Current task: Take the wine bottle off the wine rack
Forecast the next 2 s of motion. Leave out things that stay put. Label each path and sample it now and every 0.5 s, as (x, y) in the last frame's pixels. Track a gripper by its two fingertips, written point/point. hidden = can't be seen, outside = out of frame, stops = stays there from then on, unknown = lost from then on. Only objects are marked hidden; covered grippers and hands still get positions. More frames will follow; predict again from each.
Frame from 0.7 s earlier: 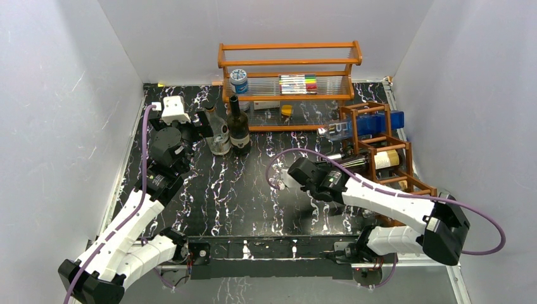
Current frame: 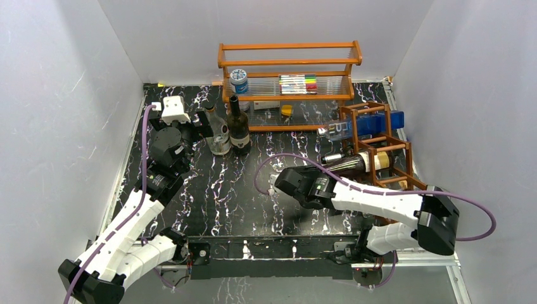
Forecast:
dark wine bottle with cream and gold label: (356, 165) (328, 165) (289, 161) (280, 162) (272, 162)
robot's right gripper: (317, 174)/(316, 164) (302, 170)/(303, 160) (291, 164)/(292, 154) (262, 164)/(266, 153) (251, 153)/(258, 144)

